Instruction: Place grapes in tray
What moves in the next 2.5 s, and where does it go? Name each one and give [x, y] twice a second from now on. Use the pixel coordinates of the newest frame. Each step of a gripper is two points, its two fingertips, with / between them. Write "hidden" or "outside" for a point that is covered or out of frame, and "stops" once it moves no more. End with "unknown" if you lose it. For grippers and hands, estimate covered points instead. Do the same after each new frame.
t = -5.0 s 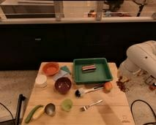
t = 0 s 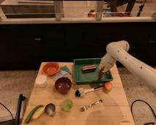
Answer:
robot's right gripper: [102, 70]/[101, 69] [101, 70]/[101, 70] [101, 71]/[100, 71] [101, 71]/[100, 71] [104, 71]/[96, 66] [107, 71]/[94, 63]

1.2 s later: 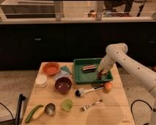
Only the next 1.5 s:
robot's right gripper: [101, 71]/[100, 71] [102, 72]/[99, 70] [106, 71]/[95, 64] [107, 71]/[94, 63]

